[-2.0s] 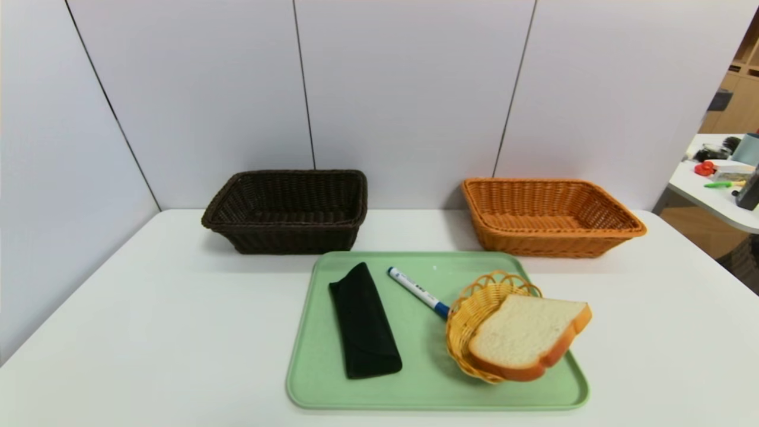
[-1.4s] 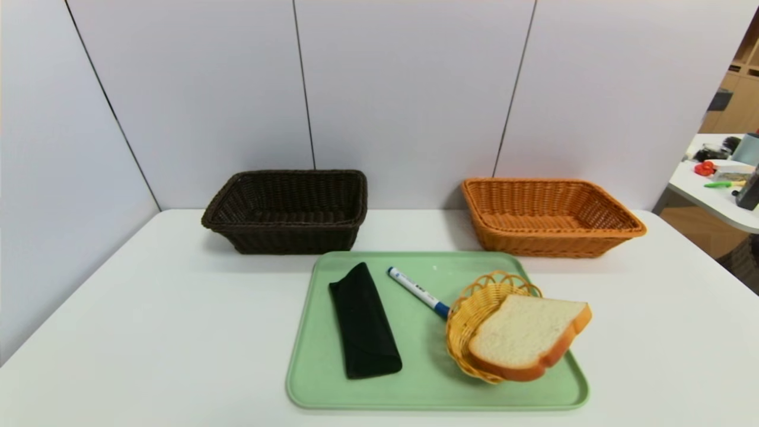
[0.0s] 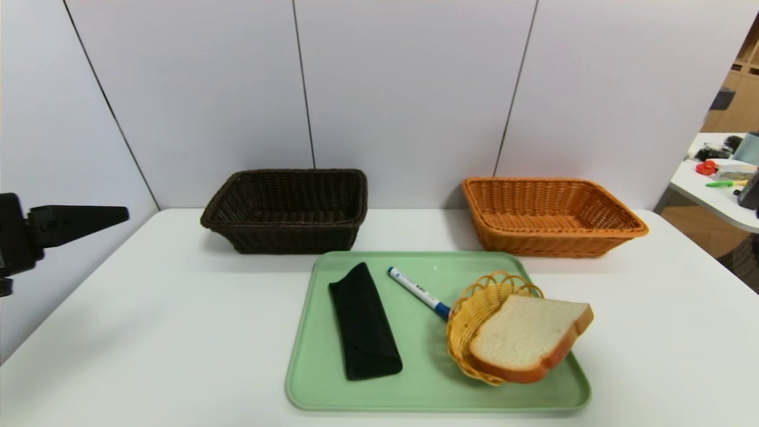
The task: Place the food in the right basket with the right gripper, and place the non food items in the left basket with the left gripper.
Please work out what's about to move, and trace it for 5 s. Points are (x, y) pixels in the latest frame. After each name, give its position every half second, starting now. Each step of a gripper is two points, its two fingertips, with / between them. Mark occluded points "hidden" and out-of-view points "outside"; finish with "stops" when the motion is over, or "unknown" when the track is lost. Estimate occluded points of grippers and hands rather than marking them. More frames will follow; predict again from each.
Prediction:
slice of bread: (529, 337) (529, 337) (529, 337) (529, 337) (529, 337) (529, 337) (529, 337) (527, 336) (520, 331) (549, 323) (593, 290)
left gripper: (128, 213)/(122, 213) (220, 263)/(211, 261) (224, 297)/(216, 293) (227, 293)/(218, 290) stops
right gripper: outside (657, 244)/(735, 309) (644, 261)/(725, 339) (602, 274)/(672, 351) (560, 288)/(619, 363) (536, 292)/(587, 366) (527, 293)/(572, 357) (536, 313)/(559, 344) (543, 323)/(551, 333) (580, 317)/(587, 328) (631, 287)/(637, 300)

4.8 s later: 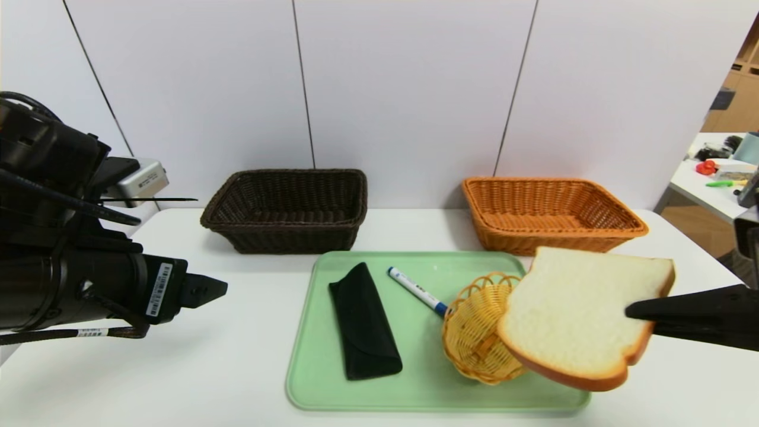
slice of bread: (585, 316) (606, 253) (627, 190) (624, 155) (576, 174) (549, 197) (542, 218) stops
left gripper: (228, 287)/(219, 285) (225, 291)/(217, 289) (221, 295)/(214, 293) (219, 299)/(212, 296) (219, 301)/(212, 298) (221, 302)/(213, 299) (222, 303)/(213, 300) (217, 304)/(210, 301) (213, 303)/(205, 299) (210, 301)/(202, 297) (208, 299)/(199, 295)
right gripper: (625, 311)/(632, 325) (640, 250)/(645, 264) (654, 190)/(657, 202) (648, 155)/(649, 167) (599, 172)/(600, 183) (586, 170)/(585, 198) (588, 151)/(585, 199) (638, 60)/(627, 136) (686, 94)/(711, 145) (710, 161)/(737, 196) (729, 232)/(754, 251)

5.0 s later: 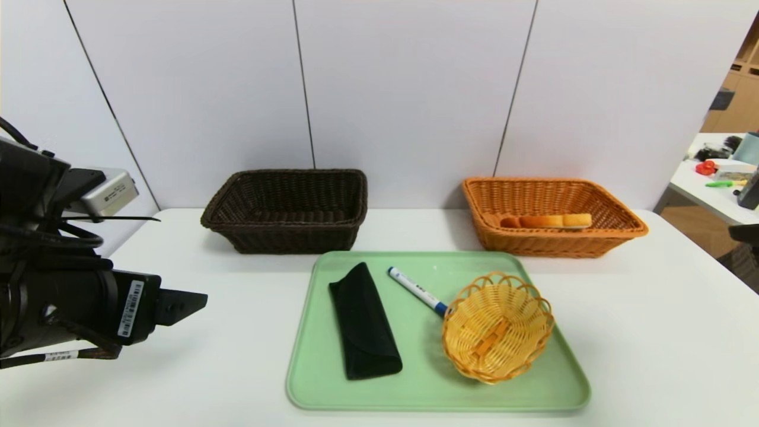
left gripper: (208, 299)/(199, 295) (268, 270)/(253, 260) (327, 251)/(299, 239) (373, 263)/(317, 264) (390, 282)/(319, 292) (397, 297)/(325, 308) (396, 307)/(326, 318) (392, 310)/(323, 320) (386, 310)/(327, 320) (375, 313)/(337, 319) (373, 319)/(349, 323)
right gripper: (729, 232)/(754, 251) (736, 272)/(757, 312) (744, 310)/(758, 365) (753, 340)/(758, 394) (755, 342)/(758, 397) (747, 332)/(758, 388) (732, 318)/(758, 377) (719, 309)/(758, 370) (710, 302)/(758, 365) stops

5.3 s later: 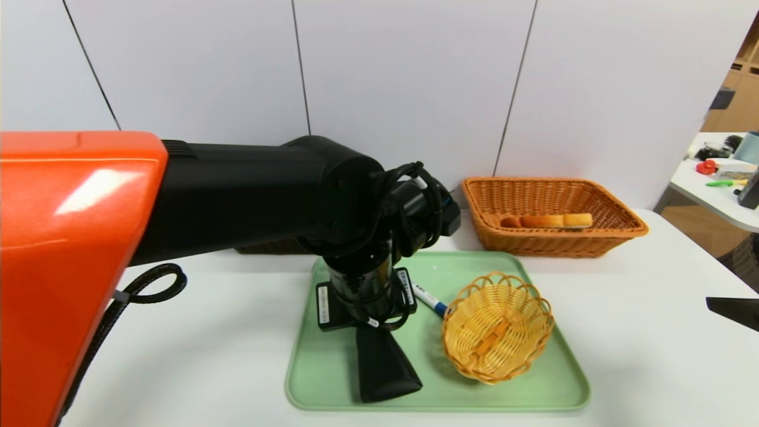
black glasses case: (377, 337) (412, 331) (361, 198) (276, 152) (256, 136) (251, 132) (254, 178) (255, 184) (255, 184) hidden hidden
left gripper: (382, 324)/(358, 329) (419, 312)/(394, 319) (363, 176)/(343, 188) (277, 138)/(262, 147) (259, 126)/(245, 134) (255, 121)/(239, 127) (265, 122)/(227, 135) (327, 141)/(279, 161) (397, 164)/(342, 190) (413, 202)/(358, 229) (429, 241)/(374, 268)
right gripper: (706, 302)/(758, 365) (705, 309)/(758, 372) (711, 317)/(758, 379) (717, 317)/(758, 379) (722, 319)/(758, 380) (721, 318)/(758, 380) (718, 318)/(758, 380) (715, 324)/(758, 386) (712, 332)/(758, 394) (719, 356)/(758, 408) (727, 381)/(758, 421)

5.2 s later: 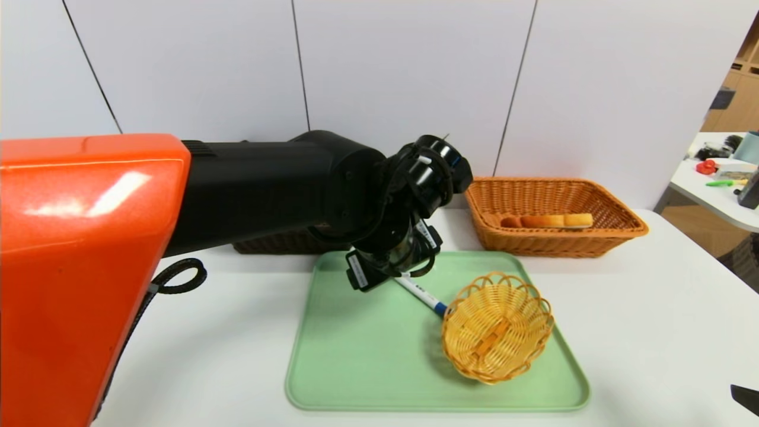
white marker with blue cap: (421, 294) (421, 294) (421, 294) (421, 294) (421, 294) (421, 294) (421, 294) (419, 296) (408, 308) (396, 322) (392, 327)
left gripper: (435, 256)/(381, 283) (433, 265)/(383, 290) (431, 273)/(384, 295) (428, 275)/(383, 295) (425, 274)/(377, 293) (418, 273)/(364, 281) (424, 271)/(370, 277) (416, 281)/(388, 284) (414, 284)/(378, 288) (415, 286)/(362, 292) (403, 288)/(341, 315)
right gripper: (731, 390)/(758, 426) (743, 395)/(758, 426) (757, 396)/(758, 426) outside outside outside outside (746, 372)/(758, 426) (745, 373)/(758, 426) (744, 375)/(758, 426) (744, 386)/(758, 426)

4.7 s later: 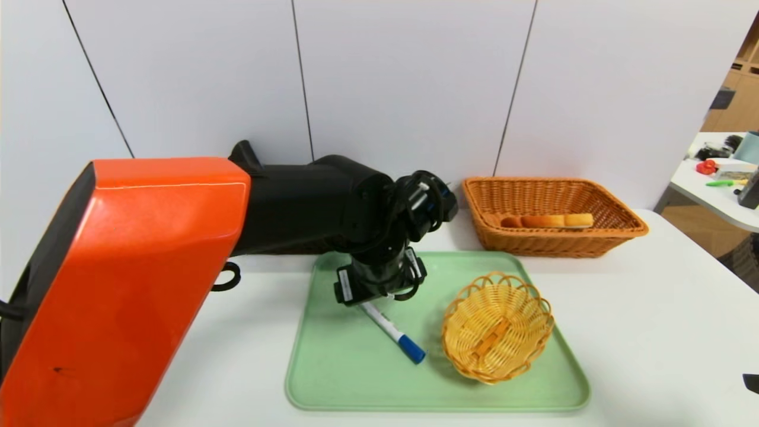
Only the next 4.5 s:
white marker with blue cap: (390, 329) (392, 325) (390, 327) (389, 328) (389, 329) (389, 329) (389, 329) (389, 329) (385, 333) (371, 345)
left gripper: (413, 286)/(352, 304) (397, 290)/(334, 323) (406, 297)/(347, 333) (411, 307)/(356, 347) (411, 313)/(356, 353) (408, 324)/(346, 359) (404, 326)/(340, 358) (404, 325)/(342, 356) (390, 317)/(347, 338) (374, 324)/(358, 330)
right gripper: (742, 380)/(758, 426) (745, 392)/(758, 426) (747, 403)/(758, 426) (746, 405)/(758, 426) (744, 407)/(758, 426) (742, 409)/(758, 426) (740, 414)/(758, 426) stops

